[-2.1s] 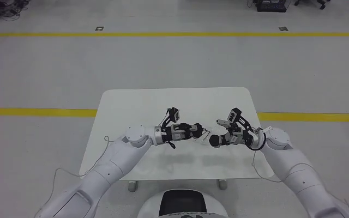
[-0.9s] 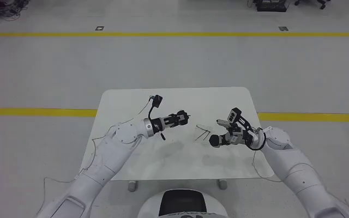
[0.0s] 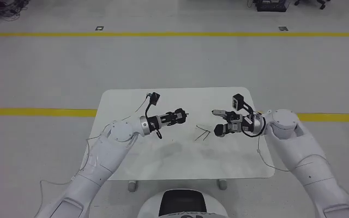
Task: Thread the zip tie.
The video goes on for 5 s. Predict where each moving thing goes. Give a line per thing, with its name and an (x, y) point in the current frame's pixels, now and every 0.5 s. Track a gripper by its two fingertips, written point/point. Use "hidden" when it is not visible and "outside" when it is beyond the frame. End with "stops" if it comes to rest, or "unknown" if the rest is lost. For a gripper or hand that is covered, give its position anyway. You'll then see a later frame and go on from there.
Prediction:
black zip tie: (183, 116) (183, 116) (183, 116) (179, 118) (174, 120) stops
robot's left gripper: (185, 114)/(185, 114) (185, 114)/(185, 114) (185, 114)/(185, 114) (185, 114)/(185, 114) (177, 119)/(177, 119) stops
robot's right gripper: (213, 110)/(215, 132) (202, 111)/(211, 133) (196, 112)/(211, 128) (192, 111)/(207, 127) (192, 111)/(207, 127) (190, 116)/(207, 130) (188, 116)/(205, 132) (184, 116)/(203, 129) (187, 115)/(205, 127) stops

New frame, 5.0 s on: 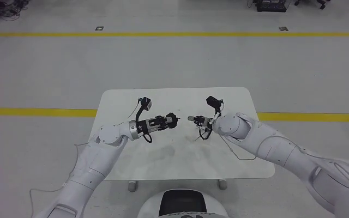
black zip tie: (174, 120) (174, 120) (174, 120) (174, 120) (174, 120) (174, 120) (168, 117) (161, 113) (155, 111) stops
robot's left gripper: (177, 118)/(177, 118) (177, 118)/(177, 118) (177, 118)/(177, 118) (177, 118)/(177, 118) (177, 118)/(177, 118) (177, 118)/(177, 118) (177, 118)/(177, 118) (169, 115)/(169, 114) (155, 108)/(155, 108) stops
robot's right gripper: (187, 117)/(207, 127) (187, 119)/(209, 127) (185, 122)/(208, 127) (183, 122)/(206, 127) (183, 123)/(206, 127) (182, 125)/(205, 126) (183, 125)/(206, 127) (184, 127)/(207, 128) (183, 127)/(206, 128) (185, 130)/(209, 129) (188, 131)/(212, 131)

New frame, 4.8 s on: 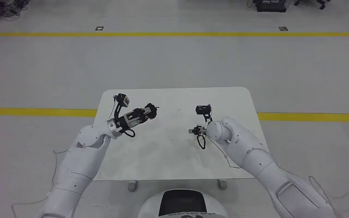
robot's right gripper: (187, 131)/(211, 130) (188, 131)/(211, 132) (192, 132)/(207, 133) (194, 133)/(208, 134) (198, 132)/(211, 134) (196, 132)/(209, 134) (196, 132)/(208, 134) (196, 132)/(206, 134) (200, 133)/(200, 133) stops

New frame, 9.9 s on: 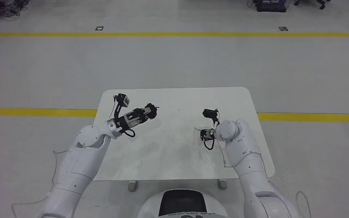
black zip tie: (203, 136) (202, 136) (201, 136) (201, 136) (201, 136) (200, 132) (200, 130) (203, 126) (206, 119) (207, 115) (197, 109)
robot's right gripper: (200, 136)/(200, 136) (199, 135)/(199, 135) (198, 135)/(198, 135) (198, 133)/(198, 133) (198, 134)/(198, 134) (196, 128)/(196, 128) (199, 125)/(199, 125) (199, 125)/(199, 125) (205, 114)/(205, 114) (206, 111)/(207, 111) (197, 106)/(197, 106)

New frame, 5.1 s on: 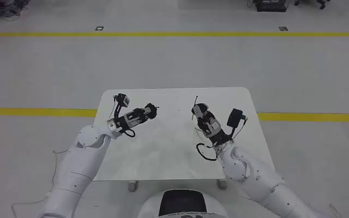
black zip tie: (154, 110) (154, 110) (164, 118) (172, 125) (174, 129) stops
black zip tie: (194, 108) (187, 105) (188, 110) (190, 114) (191, 117) (189, 117) (187, 118) (187, 118) (186, 118) (184, 117) (183, 117)
robot's left gripper: (155, 108)/(155, 108) (156, 108)/(156, 108) (169, 123)/(169, 122) (172, 123)/(172, 123) (174, 125)/(174, 125) (176, 128)/(176, 128) stops
robot's right gripper: (194, 105)/(194, 105) (186, 102)/(187, 102) (192, 110)/(193, 110) (190, 112)/(190, 112) (192, 114)/(192, 113) (188, 115)/(188, 115) (187, 115)/(188, 115) (186, 115)/(187, 115) (187, 116)/(187, 115) (184, 114)/(184, 113) (183, 113)/(183, 113)

